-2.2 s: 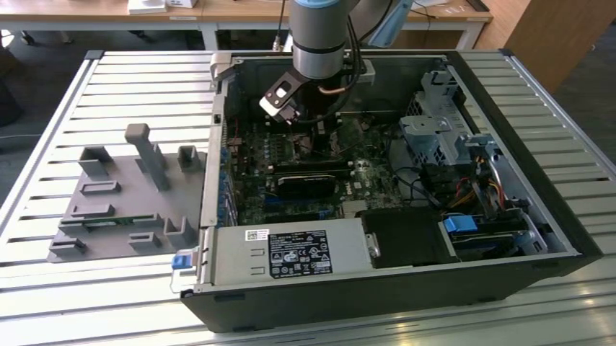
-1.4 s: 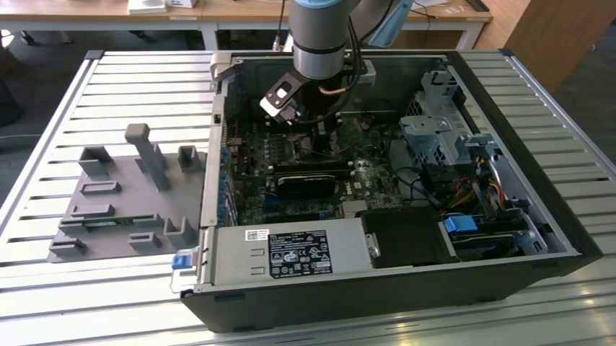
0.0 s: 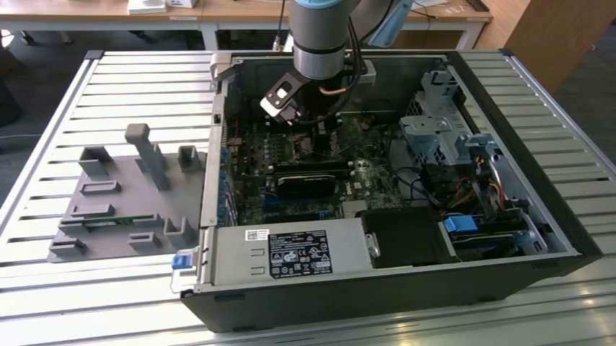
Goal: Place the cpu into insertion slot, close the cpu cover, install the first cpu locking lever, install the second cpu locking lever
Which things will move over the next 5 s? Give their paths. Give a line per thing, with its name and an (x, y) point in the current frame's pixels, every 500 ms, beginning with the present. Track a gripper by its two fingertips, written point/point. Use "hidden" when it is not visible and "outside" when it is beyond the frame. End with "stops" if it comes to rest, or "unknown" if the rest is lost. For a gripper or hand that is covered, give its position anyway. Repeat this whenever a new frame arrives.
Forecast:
gripper: (317, 162)/(313, 143) (317, 162)/(313, 143) (317, 162)/(313, 142) (317, 161)/(313, 141) (317, 158)/(314, 138) (317, 155)/(314, 143) (316, 152)/(315, 145) (316, 148)/(316, 148) stops

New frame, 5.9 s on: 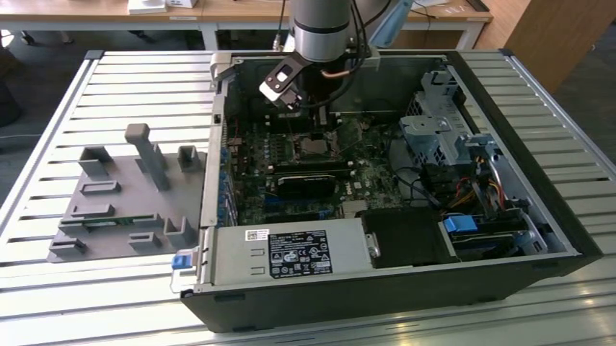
gripper: (316, 144)/(316, 144) (316, 142)/(316, 142) (317, 138)/(317, 138) (317, 134)/(317, 134) (317, 134)/(317, 134) (318, 135)/(318, 135) (326, 135)/(326, 135) (328, 133)/(328, 133) (331, 132)/(331, 132) (336, 132)/(336, 132) (340, 132)/(340, 131)

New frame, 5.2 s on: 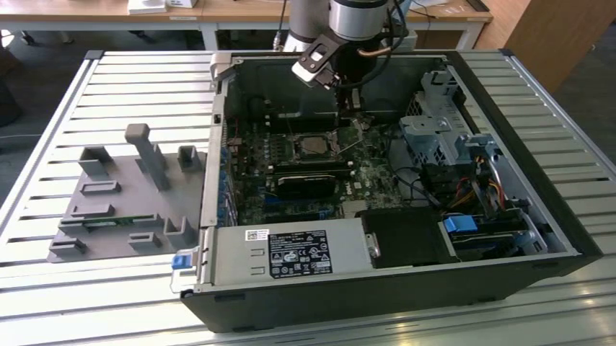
gripper: (342, 131)/(342, 131) (346, 131)/(346, 131) (351, 131)/(351, 131) (354, 131)/(354, 131) (358, 131)/(358, 131) (360, 131)/(360, 130) (363, 130)/(362, 130) (365, 130)/(365, 130) (368, 130)/(368, 130) stops

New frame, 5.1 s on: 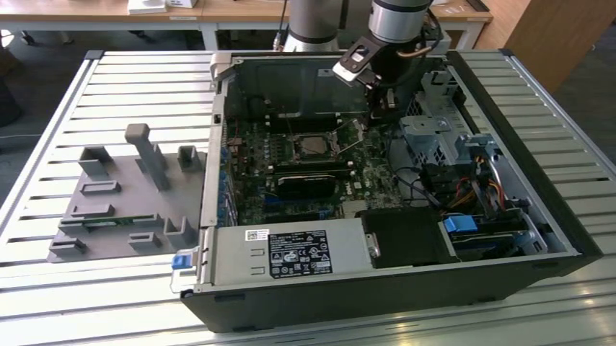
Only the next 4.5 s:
metal CPU cover frame: (348, 134) (348, 134) (348, 134) (347, 133) (345, 132) (344, 131) (341, 131) (338, 130) (335, 129) (333, 129)
gripper: (371, 131)/(371, 131) (370, 132)/(370, 132) (369, 133)/(369, 133) (366, 133)/(366, 133) (362, 134)/(362, 133) (358, 134)/(357, 134) (354, 134)/(354, 134) (349, 134)/(349, 134) (344, 135)/(344, 135) (339, 135)/(339, 135)

